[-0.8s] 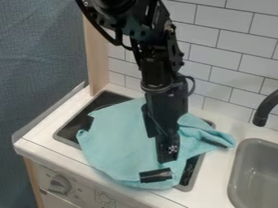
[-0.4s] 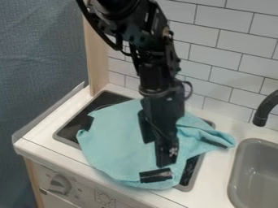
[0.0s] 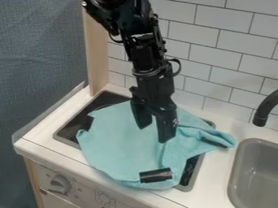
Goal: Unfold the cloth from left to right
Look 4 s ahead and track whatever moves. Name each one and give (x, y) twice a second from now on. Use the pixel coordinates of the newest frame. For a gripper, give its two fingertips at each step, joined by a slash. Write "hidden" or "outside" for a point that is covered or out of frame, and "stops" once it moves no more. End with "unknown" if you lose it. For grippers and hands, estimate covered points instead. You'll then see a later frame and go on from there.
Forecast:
light blue cloth with black tape: (148, 141) (148, 141) (148, 141) (148, 141) (149, 141) (151, 142) (161, 147) (166, 152) (167, 153)
black robot gripper: (143, 128)/(165, 142) (148, 129)/(171, 140) (157, 136)/(176, 143) (168, 142)/(175, 145) (184, 144)/(188, 146) (203, 147)/(208, 148) (235, 162)/(240, 163) (242, 179)/(248, 181) (231, 179)/(250, 191)

